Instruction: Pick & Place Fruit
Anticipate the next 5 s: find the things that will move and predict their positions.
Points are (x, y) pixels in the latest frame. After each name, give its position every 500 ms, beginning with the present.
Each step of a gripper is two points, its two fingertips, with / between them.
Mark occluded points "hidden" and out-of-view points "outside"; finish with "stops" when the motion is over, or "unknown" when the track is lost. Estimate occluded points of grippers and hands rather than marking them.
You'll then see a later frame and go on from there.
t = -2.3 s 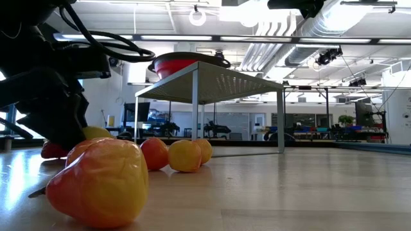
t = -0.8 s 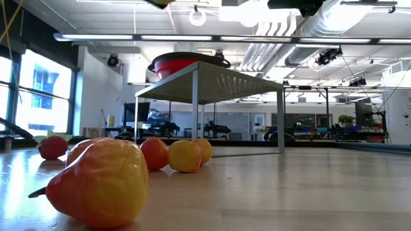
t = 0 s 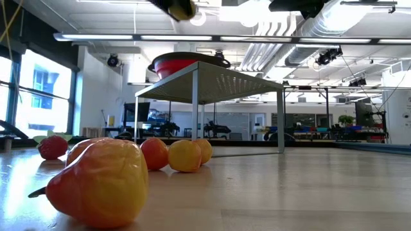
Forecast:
yellow lemon: (182, 9) (171, 44) (169, 55) hidden hidden hidden hidden hidden hidden hidden hidden
robot's left gripper: (180, 23)/(189, 19) (167, 51)/(177, 51) (166, 63)/(177, 63) (167, 65)/(178, 65) (166, 63)/(179, 64) (169, 62)/(176, 62) (180, 55)/(186, 55) (159, 15)/(163, 12) (106, 19)/(108, 15) (73, 80)/(76, 75) (56, 85)/(59, 77)
robot's right gripper: (270, 10)/(270, 10) (274, 23)/(274, 23) stops

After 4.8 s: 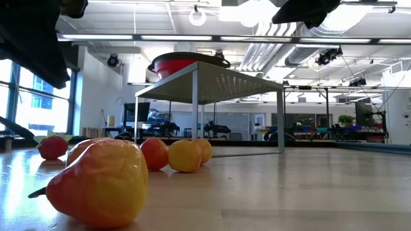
red strawberry: (53, 147) (53, 147) (53, 147) (53, 147) (53, 147) (53, 147) (53, 147) (52, 147) (52, 147) (51, 148) (49, 138)
robot's left gripper: (64, 86)/(67, 80) (57, 84)/(59, 75) (52, 88)/(55, 79) (41, 96)/(50, 85) (35, 116)/(59, 109) (25, 128)/(52, 125) (26, 148)/(57, 148) (42, 149)/(72, 149) (42, 157)/(73, 156) (43, 157)/(68, 157) (46, 157)/(63, 157)

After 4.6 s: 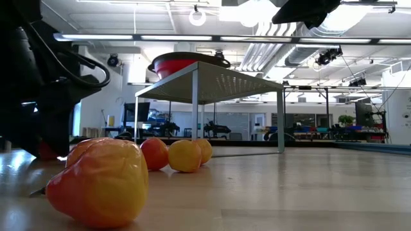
red strawberry: (51, 148) (49, 135) (47, 123) (69, 79) (100, 41) (131, 29) (165, 31) (176, 36) hidden hidden hidden
robot's left gripper: (44, 157)/(66, 157) (46, 157)/(64, 157) (40, 138)/(56, 137) (66, 92)/(75, 87) (105, 42)/(111, 32) (132, 44)/(141, 39) (166, 38)/(173, 33) (177, 41)/(184, 37) (178, 57)/(186, 56) (180, 62)/(188, 63) (179, 62)/(189, 62)
robot's right gripper: (273, 22)/(273, 22) (273, 22)/(273, 22) (273, 22)/(273, 22) (273, 22)/(273, 22) (273, 22)/(273, 22) (271, 25)/(271, 25) (270, 32)/(270, 32) (264, 43)/(264, 43) (266, 55)/(266, 55) stops

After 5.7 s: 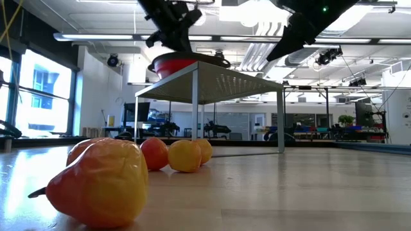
robot's left gripper: (189, 58)/(191, 57) (186, 17)/(187, 17) outside outside outside (181, 22)/(182, 20) (181, 23)/(182, 22) (181, 24)/(182, 22) (171, 25)/(172, 23) (155, 29)/(159, 16) (150, 42)/(165, 1)
robot's right gripper: (268, 60)/(268, 60) (268, 60)/(268, 60) (272, 52)/(272, 52) (284, 13)/(284, 13) outside outside outside stops

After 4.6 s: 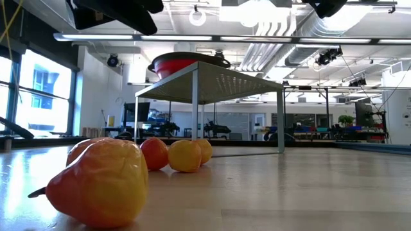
small yellow pear: (185, 156) (185, 156) (185, 156) (185, 156) (185, 156) (186, 156) (189, 156) (193, 155) stops
robot's left gripper: (155, 32)/(160, 13) (148, 45)/(164, 1) (153, 47)/(170, 3) (134, 94)/(156, 75) (128, 143)/(151, 143) (134, 161)/(160, 169) (141, 163)/(169, 171) (134, 168)/(162, 176) (128, 170)/(155, 178) (128, 167)/(156, 172) (133, 164)/(162, 168)
robot's right gripper: outside outside outside (304, 1)/(304, 1) (304, 1)/(304, 1) (300, 4)/(300, 4) (299, 9)/(299, 9) stops

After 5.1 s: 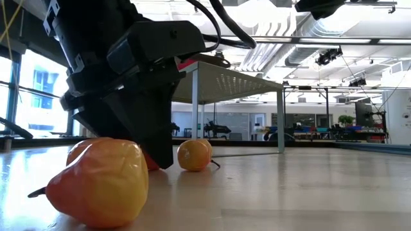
small red apple: (151, 154) (153, 153) (153, 153) (153, 153) (153, 153) (154, 143) (157, 97) (163, 32) (167, 14) (171, 36) (175, 50)
robot's left gripper: (135, 164)/(163, 167) (140, 164)/(157, 165) (141, 164)/(155, 165) (142, 163)/(155, 164) (142, 163)/(155, 164) (141, 163)/(155, 164) (147, 131)/(157, 130) (163, 39)/(169, 28) (163, 18)/(170, 14) (173, 44)/(180, 43) (174, 59)/(181, 57)
robot's right gripper: (297, 10)/(297, 10) (297, 10)/(297, 10) (297, 10)/(297, 10) (297, 10)/(297, 10) (297, 10)/(297, 10) (297, 10)/(297, 10) (297, 10)/(297, 10) (290, 2)/(290, 2) (258, 18)/(258, 18) (254, 43)/(254, 43) (259, 56)/(259, 56)

